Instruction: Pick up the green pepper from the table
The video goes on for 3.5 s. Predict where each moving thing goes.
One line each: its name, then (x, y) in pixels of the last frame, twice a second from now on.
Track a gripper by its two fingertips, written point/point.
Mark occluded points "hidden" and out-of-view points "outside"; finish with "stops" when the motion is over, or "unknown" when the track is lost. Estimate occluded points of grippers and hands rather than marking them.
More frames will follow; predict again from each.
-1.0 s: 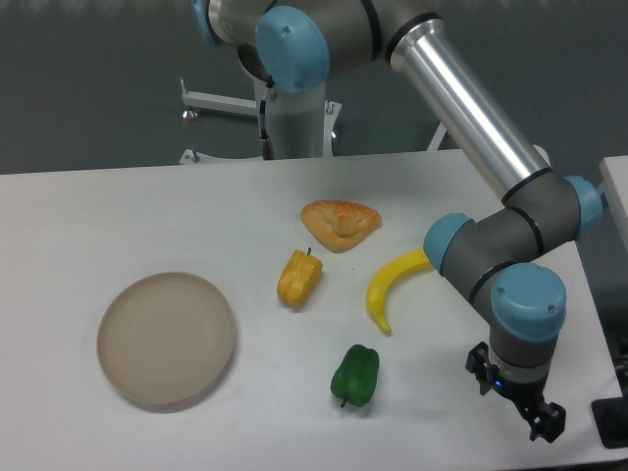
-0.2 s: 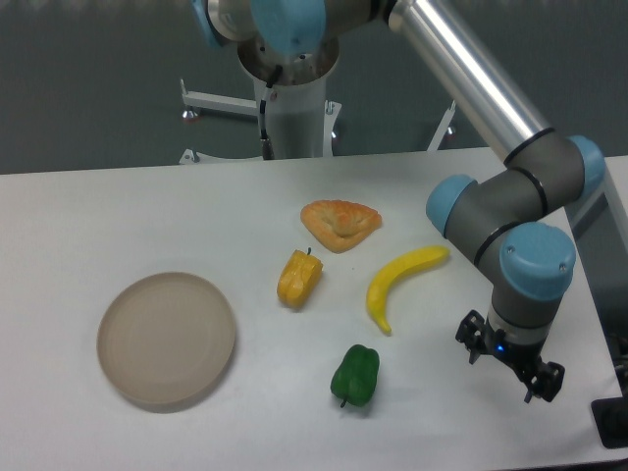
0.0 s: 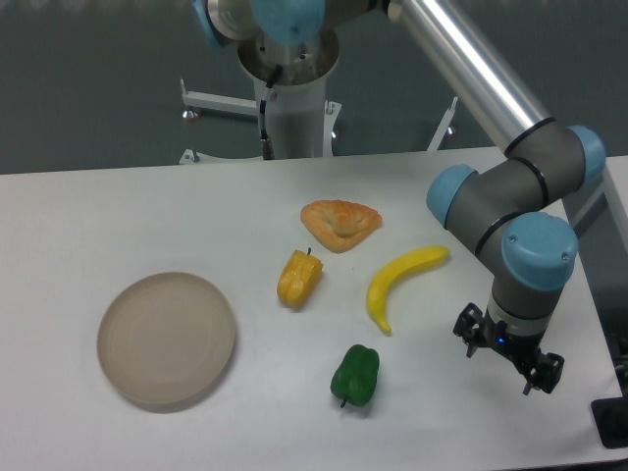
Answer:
green pepper: (355, 375) (355, 375) (355, 375) (355, 375) (355, 375) (360, 374) (380, 368) (391, 365)
gripper: (526, 386)/(474, 352) (486, 377)/(430, 352) (418, 372)/(363, 354) (397, 370)/(345, 352) (385, 372)/(333, 353) (382, 380)/(337, 363) (378, 377)/(354, 367) (436, 352)/(414, 342)

